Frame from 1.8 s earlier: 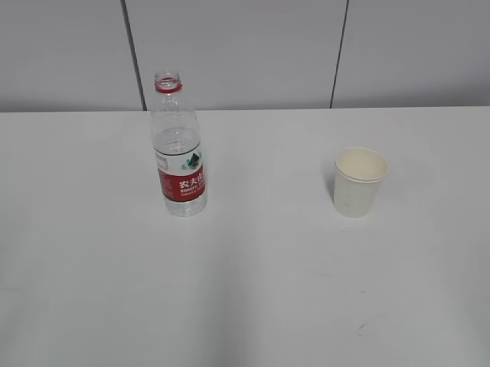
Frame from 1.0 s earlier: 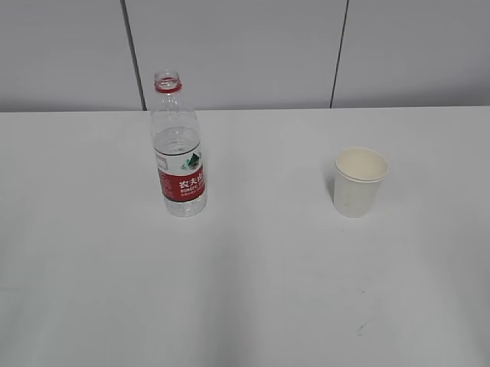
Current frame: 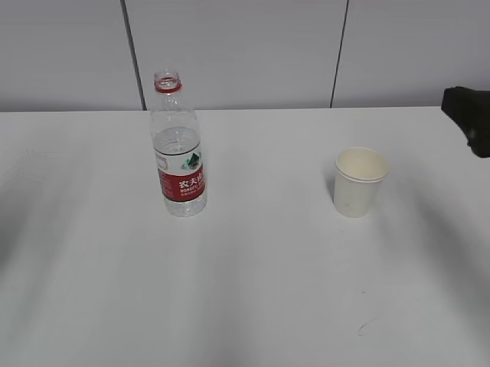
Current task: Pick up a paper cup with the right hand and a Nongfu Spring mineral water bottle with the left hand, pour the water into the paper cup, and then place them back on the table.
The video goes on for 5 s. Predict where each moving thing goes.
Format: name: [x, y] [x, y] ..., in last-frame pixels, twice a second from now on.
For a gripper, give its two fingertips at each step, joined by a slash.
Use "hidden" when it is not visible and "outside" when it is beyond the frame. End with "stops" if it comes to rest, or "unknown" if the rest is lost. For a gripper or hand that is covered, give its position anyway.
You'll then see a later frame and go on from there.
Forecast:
robot's left gripper: outside outside/[27, 90] outside/[35, 99] outside/[35, 99] outside/[35, 99] outside/[35, 99] outside/[35, 99] [43, 113]/[76, 125] [110, 146]/[141, 161] [161, 149]/[189, 164] [178, 148]/[198, 158]
robot's right gripper: [450, 98]/outside [406, 158]/[451, 149] [381, 190]/[421, 182] [376, 199]/[415, 193] [360, 195]/[399, 188] [344, 196]/[379, 190] [332, 188]/[366, 182] stops

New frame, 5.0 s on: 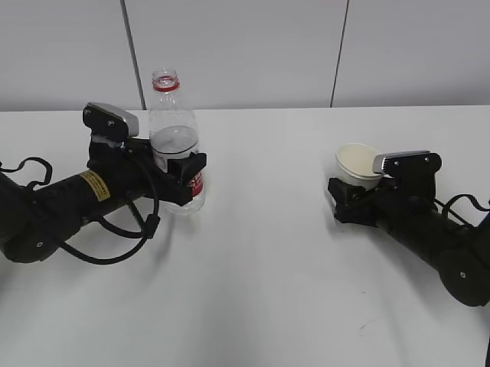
clear water bottle with red label: [177, 146] [166, 141] [156, 135] [144, 127] [131, 117] [143, 119] [151, 118] [152, 112] [151, 107] [150, 103] [149, 103]
white paper cup: [358, 178] [314, 183] [270, 187] [245, 188] [234, 186] stops
robot's left gripper: [178, 148]/[199, 159] [177, 148]/[194, 156] [156, 136]/[174, 146] [141, 126]/[159, 139] [128, 101]/[145, 120] [150, 102]/[162, 125] [151, 97]/[160, 121] [151, 91]/[159, 114] [148, 86]/[155, 109] [147, 82]/[153, 105] [147, 82]/[153, 105]
robot's right gripper: [335, 185]/[363, 181] [311, 195]/[337, 185] [258, 200]/[276, 182] [220, 203]/[235, 183] [216, 201]/[231, 181] stops

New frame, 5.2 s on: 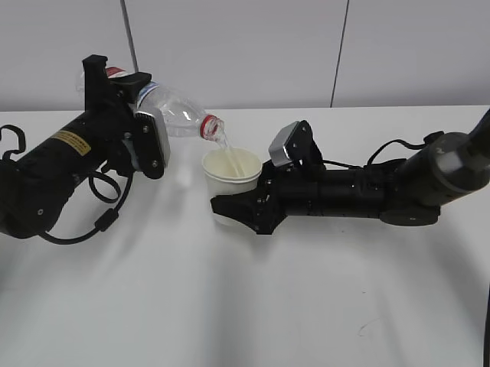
clear water bottle with red label: [149, 103] [148, 102] [146, 101] [144, 101] [143, 100] [140, 99] [133, 97] [121, 96] [120, 103] [121, 105] [128, 118]
white paper cup: [232, 187] [233, 187] [233, 188] [233, 188] [233, 188] [233, 188] [235, 185] [241, 175] [249, 163] [280, 144] [308, 137]
robot's left gripper: [147, 82]/[153, 105] [147, 81]/[152, 104] [144, 80]/[150, 103] [143, 80]/[149, 103] [141, 80]/[147, 103] [139, 79]/[147, 102] [136, 80]/[148, 102] [117, 90]/[140, 104] [120, 108]/[143, 110] [121, 111]/[144, 112] [130, 123]/[153, 125]
robot's right gripper: [216, 202]/[230, 182] [217, 204]/[230, 183] [217, 204]/[231, 183] [217, 204]/[231, 183] [217, 204]/[231, 183] [217, 204]/[231, 184] [217, 202]/[232, 182] [224, 190]/[241, 173] [228, 177]/[247, 163] [258, 150]/[280, 143] [293, 145]/[318, 139]

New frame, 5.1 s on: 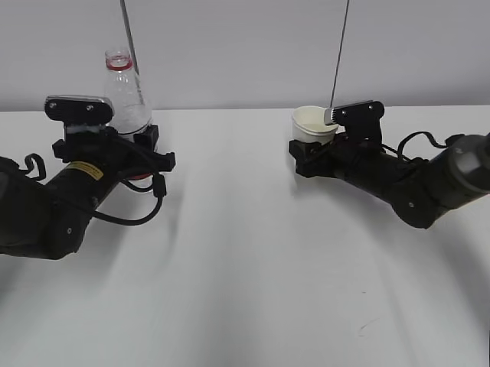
white paper cup: [314, 137] [315, 145] [314, 147] stops
robot's left gripper: [132, 129]/[154, 131] [134, 128]/[156, 131] [134, 128]/[156, 131] [134, 128]/[156, 131] [134, 128]/[156, 131] [134, 128]/[156, 131] [135, 127]/[157, 129] [128, 119]/[149, 121] [132, 125]/[153, 128] [126, 126]/[160, 129] [119, 107]/[156, 112]
robot's right gripper: [294, 147]/[319, 141] [296, 153]/[321, 147] [294, 155]/[319, 149] [292, 156]/[321, 149] [292, 156]/[321, 149] [296, 159]/[326, 152] [307, 168]/[338, 160] [319, 161]/[352, 153] [321, 156]/[354, 148] [321, 156]/[354, 148] [325, 157]/[358, 148]

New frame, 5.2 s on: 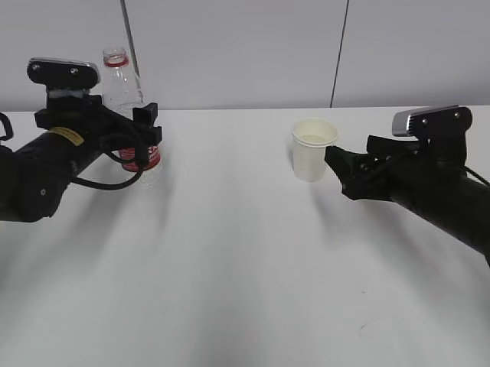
robot's left gripper: [112, 104]/[149, 109] [80, 50]/[124, 54] outside [20, 9]/[62, 6] outside outside outside outside stops
robot's right gripper: [330, 154]/[365, 145] [351, 95]/[391, 85] [383, 16]/[428, 13] [414, 14]/[467, 17] [413, 44]/[466, 47] [439, 89]/outside outside outside outside outside outside

